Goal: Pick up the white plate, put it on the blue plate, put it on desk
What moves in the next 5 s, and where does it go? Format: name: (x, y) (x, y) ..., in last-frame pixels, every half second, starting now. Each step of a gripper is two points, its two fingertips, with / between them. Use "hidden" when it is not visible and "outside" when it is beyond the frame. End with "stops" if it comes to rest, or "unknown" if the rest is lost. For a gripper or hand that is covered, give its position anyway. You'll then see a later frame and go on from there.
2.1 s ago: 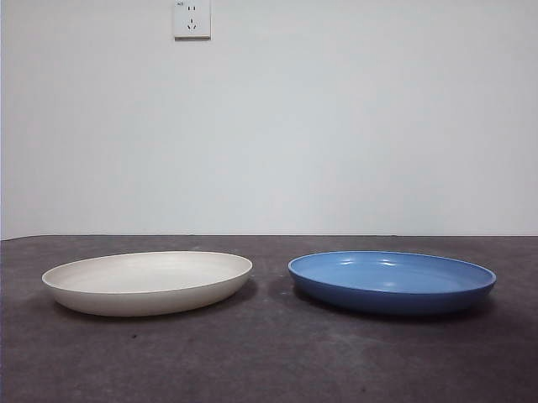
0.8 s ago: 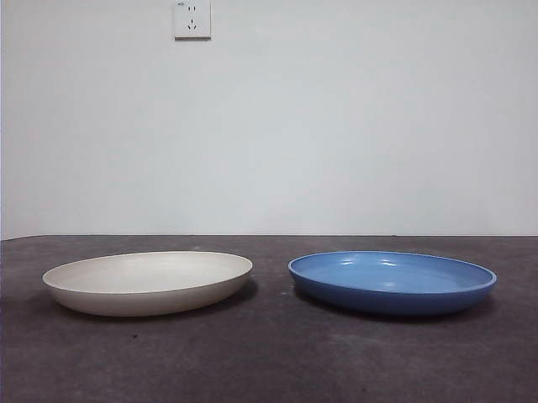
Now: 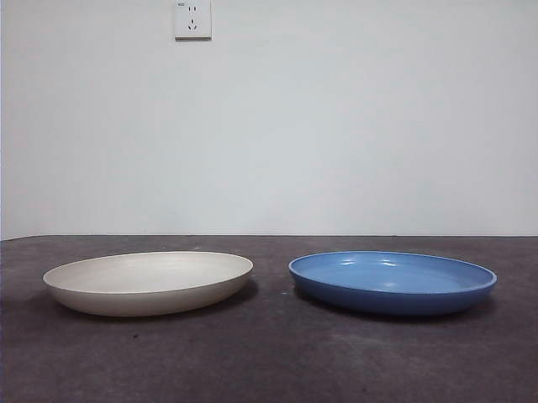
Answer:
white plate: (147, 283) (147, 283) (147, 283) (147, 283) (147, 283) (147, 283) (147, 283) (153, 283) (156, 283) (162, 201) (254, 130)
left gripper: outside outside (1, 70)/(38, 44) (24, 148)/(85, 125) (40, 225)/(106, 209) (45, 268)/(111, 255) (48, 279)/(104, 271) (66, 275)/(80, 277) (68, 274)/(80, 276) (77, 181)/(88, 183) (167, 122)/(177, 123)

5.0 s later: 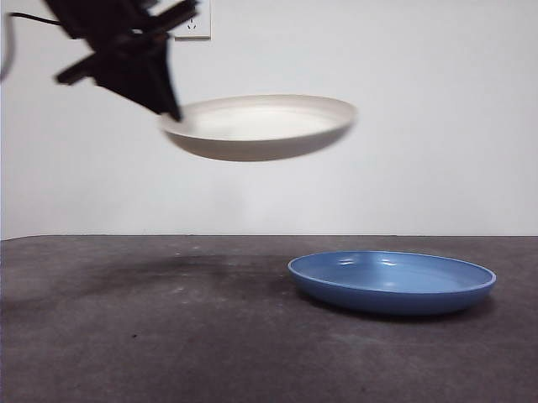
white plate: (258, 127) (347, 180) (386, 253) (388, 268) stops
left gripper: (171, 119)/(181, 121) (255, 169)/(264, 171) (291, 232)/(299, 233) (287, 257)/(321, 249) (280, 184)/(324, 170) outside (99, 29)/(126, 0) stops
right gripper: outside outside outside outside outside outside outside outside (530, 100)/(536, 123) (495, 158)/(536, 180) (458, 232)/(522, 254)

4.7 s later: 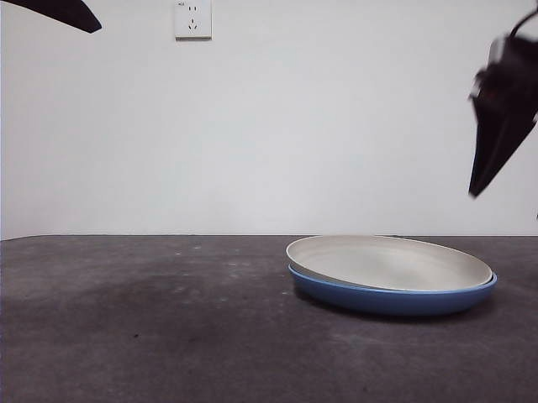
white plate: (388, 269) (388, 269) (388, 269) (386, 269) (383, 239) (352, 193) (303, 184) (277, 231) (271, 262) (272, 266) (272, 266)
blue plate: (392, 282) (392, 282) (392, 282) (389, 282) (386, 252) (355, 205) (306, 197) (280, 242) (274, 273) (276, 277) (276, 277)
right gripper: (472, 196)/(536, 218) (450, 254)/(513, 276) (458, 275)/(500, 288) (463, 282)/(488, 285) (461, 242)/(480, 240) (430, 193)/(449, 191) (381, 188)/(398, 187) (355, 232)/(370, 232) (350, 264)/(364, 264) (339, 262)/(373, 277) (343, 191)/(385, 210)

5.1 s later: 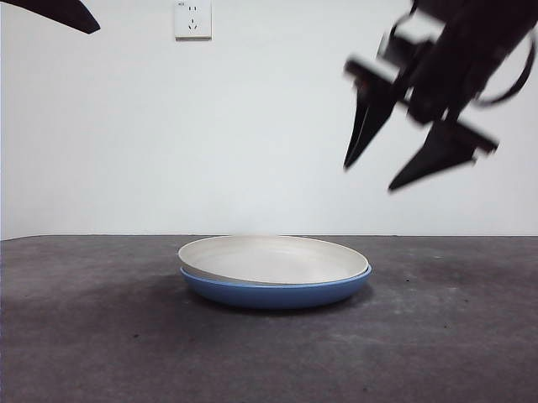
left gripper: (97, 30)/(124, 0) (97, 30)/(124, 0) (97, 30)/(124, 0) (97, 30)/(124, 0) (102, 5)/(128, 0) outside outside outside outside outside outside
right gripper: (345, 169)/(389, 190) (405, 37)/(452, 68) (486, 0)/(531, 16) (487, 0)/(533, 5) outside outside outside outside outside outside outside

